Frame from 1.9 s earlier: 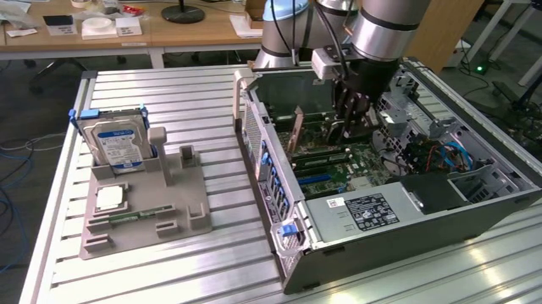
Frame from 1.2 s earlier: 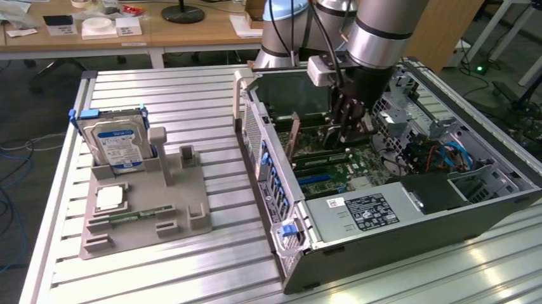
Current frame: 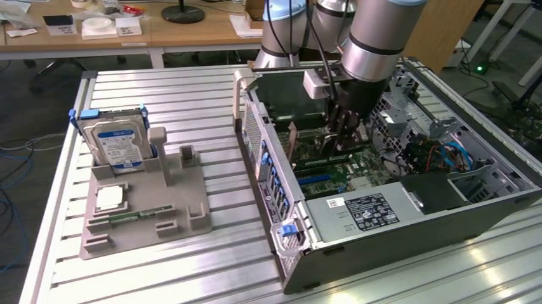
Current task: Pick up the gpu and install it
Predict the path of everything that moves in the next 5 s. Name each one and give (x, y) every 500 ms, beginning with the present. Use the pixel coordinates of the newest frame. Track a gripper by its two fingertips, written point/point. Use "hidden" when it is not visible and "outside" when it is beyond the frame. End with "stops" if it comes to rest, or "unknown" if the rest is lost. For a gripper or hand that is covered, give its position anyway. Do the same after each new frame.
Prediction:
graphics card with metal bracket: (321, 145) (319, 148) (317, 151) (317, 154) (317, 156) (317, 158) (317, 159) (316, 162) (315, 166) stops
gripper: (331, 148)/(335, 155) (328, 149)/(331, 157) (327, 153)/(331, 161) (326, 156)/(330, 163) (326, 158)/(330, 166) (325, 160)/(329, 168) (324, 162)/(328, 169) (321, 165)/(325, 173) (319, 169)/(322, 176) stops

